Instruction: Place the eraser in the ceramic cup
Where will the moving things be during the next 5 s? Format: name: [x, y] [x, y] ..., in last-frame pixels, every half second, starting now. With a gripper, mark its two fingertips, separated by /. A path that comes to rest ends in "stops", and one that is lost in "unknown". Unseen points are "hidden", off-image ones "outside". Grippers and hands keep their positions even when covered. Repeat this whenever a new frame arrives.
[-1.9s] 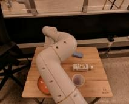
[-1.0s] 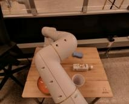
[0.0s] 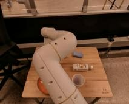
robot's right gripper: [55, 63]/[43, 61] [55, 63]/[43, 61] [55, 63]/[43, 62] [55, 62]/[43, 62] [55, 61]/[42, 62] [55, 60]/[42, 61] [55, 59]/[42, 61] [54, 59]/[42, 61] [53, 58]/[41, 61] [54, 58]/[42, 61] [53, 57]/[42, 61]

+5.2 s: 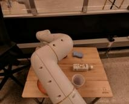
robot's right gripper: [53, 57]/[42, 61] [53, 56]/[43, 61] [54, 56]/[44, 61] [54, 56]/[44, 60] [54, 56]/[44, 60] [54, 56]/[44, 60] [54, 56]/[44, 60] [54, 56]/[44, 60] [51, 57]/[46, 59] [48, 57]/[47, 57] [48, 56]/[47, 57]

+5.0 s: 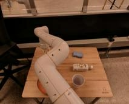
robot's right gripper: [48, 56]/[47, 57] [48, 56]/[47, 56] [50, 55]/[45, 57] [54, 56]/[44, 61] [55, 58]/[44, 63] [56, 58]/[45, 63] [55, 58]/[44, 62] [55, 57]/[44, 61] [55, 56]/[44, 60] [54, 55]/[44, 59] [54, 55]/[43, 59]

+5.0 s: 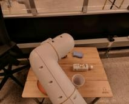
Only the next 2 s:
robot's right gripper: [54, 55]/[43, 59] [53, 56]/[45, 59] [50, 57]/[48, 58] [50, 57]/[49, 57] [50, 57]/[50, 57]

